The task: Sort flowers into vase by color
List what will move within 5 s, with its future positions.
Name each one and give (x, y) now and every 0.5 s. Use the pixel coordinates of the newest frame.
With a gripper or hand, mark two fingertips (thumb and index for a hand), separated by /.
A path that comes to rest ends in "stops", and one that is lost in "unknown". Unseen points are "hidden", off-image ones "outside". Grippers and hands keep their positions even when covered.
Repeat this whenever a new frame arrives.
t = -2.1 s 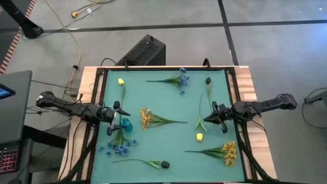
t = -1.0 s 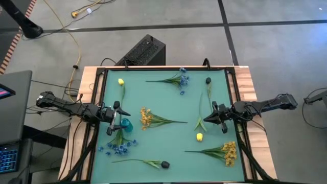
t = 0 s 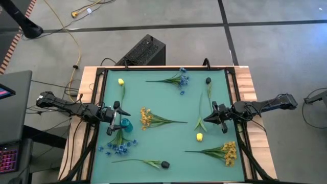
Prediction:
human hand: outside outside outside outside outside outside outside (145, 182)/(142, 177) (143, 182)/(140, 176) (133, 182)/(129, 177) (132, 182)/(128, 177)
robot's left gripper: (130, 116)/(128, 127) (131, 115)/(128, 126) (129, 109)/(127, 119) (128, 101)/(129, 112) (126, 96)/(128, 107) (130, 97)/(132, 108) (146, 75)/(149, 86) (161, 72)/(163, 80) (162, 74)/(164, 82) (156, 77)/(158, 84) (155, 80)/(156, 83)
robot's right gripper: (204, 121)/(204, 120) (204, 121)/(204, 120) (204, 120)/(204, 120) (207, 101)/(207, 101) (196, 87)/(197, 87) (182, 104)/(182, 102) (177, 116)/(177, 115) (182, 114)/(182, 114) (181, 111)/(181, 110) (180, 110)/(180, 109) (180, 106)/(180, 106)

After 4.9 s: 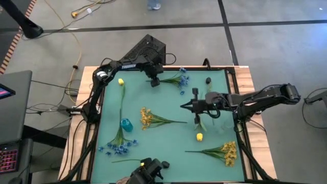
blue flower bunch: (174, 81) (174, 80) (174, 80) (169, 82) (143, 94) (139, 106) (141, 111) stops
robot's left gripper: (155, 79)/(157, 84) (158, 84)/(159, 84) (161, 87)/(161, 87) (150, 98)/(150, 98) (132, 111)/(132, 111) (131, 121)/(131, 121) stops
robot's right gripper: (180, 107)/(180, 106) (180, 107)/(180, 106) (180, 108)/(180, 107) (180, 112)/(180, 111) (177, 111)/(177, 110) (168, 113)/(168, 112) (166, 113)/(165, 113) (165, 113)/(165, 112) (164, 115)/(164, 114) (144, 119)/(144, 114) (135, 123)/(134, 111)

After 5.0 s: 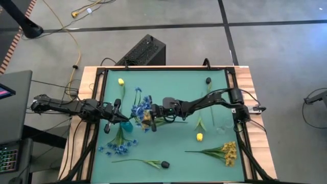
blue flower bunch: (140, 110) (140, 111) (140, 111) (137, 111) (132, 109) (130, 108) (130, 108) (128, 105) (120, 101) stops
robot's left gripper: (129, 121)/(129, 121) (129, 121)/(129, 121) (129, 119)/(129, 119) (129, 114)/(127, 121) (130, 113)/(128, 121) (130, 113)/(129, 120) (130, 116)/(129, 117) (129, 116)/(129, 116) (122, 113)/(122, 113) stops
robot's right gripper: (135, 123)/(134, 111) (131, 123)/(130, 112) (130, 118)/(130, 115) (130, 117)/(130, 115) (127, 116)/(127, 114) (127, 115)/(127, 114) (127, 116)/(127, 114) (128, 119)/(127, 112) (132, 119)/(131, 109) (135, 125)/(134, 115) (135, 129)/(133, 118)

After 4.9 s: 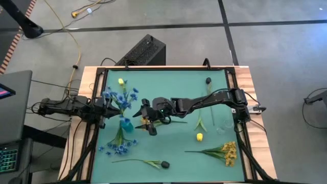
blue flower bunch: (122, 102) (112, 100) (115, 98) (120, 99) (121, 101) (121, 104) (120, 108) (116, 108) stops
robot's left gripper: (123, 113)/(123, 113) (118, 110)/(118, 110) (127, 110)/(127, 110) (132, 110)/(132, 110) (134, 108)/(133, 109) (131, 104)/(130, 111) (124, 90)/(127, 96) stops
robot's right gripper: (135, 129)/(133, 118) (129, 120)/(129, 108) (129, 117)/(129, 106) (130, 116)/(131, 106) (130, 112)/(131, 111) (130, 116)/(130, 115) (124, 123)/(124, 122) (118, 120)/(118, 119) stops

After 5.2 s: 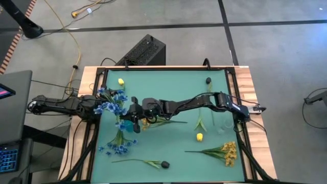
blue flower bunch: (114, 107) (116, 109) (122, 118) (123, 117) stops
robot's left gripper: (124, 91)/(127, 96) (124, 91)/(127, 96) (124, 91)/(127, 96) (124, 92)/(127, 97) (122, 90)/(126, 96) (115, 82)/(121, 87) (117, 84)/(122, 88) (121, 88)/(125, 93) (122, 92)/(126, 97) (122, 88)/(126, 94) (122, 88)/(126, 93)
robot's right gripper: (120, 119)/(120, 118) (121, 121)/(121, 117) (128, 127)/(127, 116) (150, 129)/(149, 118) (171, 130)/(171, 119) (178, 127)/(180, 117) (179, 133)/(181, 123) (155, 158)/(151, 147) (189, 117)/(193, 107) (207, 104)/(216, 100) (206, 106)/(213, 103)

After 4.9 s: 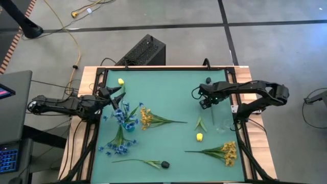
black tulip: (209, 95) (208, 95) (199, 84) (178, 77) (166, 123) (135, 141) (130, 136) (128, 132) (127, 130) (124, 132) (121, 134)
robot's left gripper: (122, 88)/(126, 93) (122, 88)/(126, 93) (122, 88)/(126, 93) (122, 88)/(126, 93) (122, 87)/(125, 92) (110, 81)/(116, 84) (112, 82)/(118, 85) stops
robot's right gripper: (207, 105)/(214, 102) (208, 106)/(210, 105) (202, 94)/(202, 94) (178, 93)/(178, 93) (158, 130)/(158, 130) (130, 138)/(130, 138) (125, 131)/(125, 131) (125, 126)/(125, 126) (125, 125)/(125, 124) (122, 129)/(122, 129) (122, 127)/(122, 127)

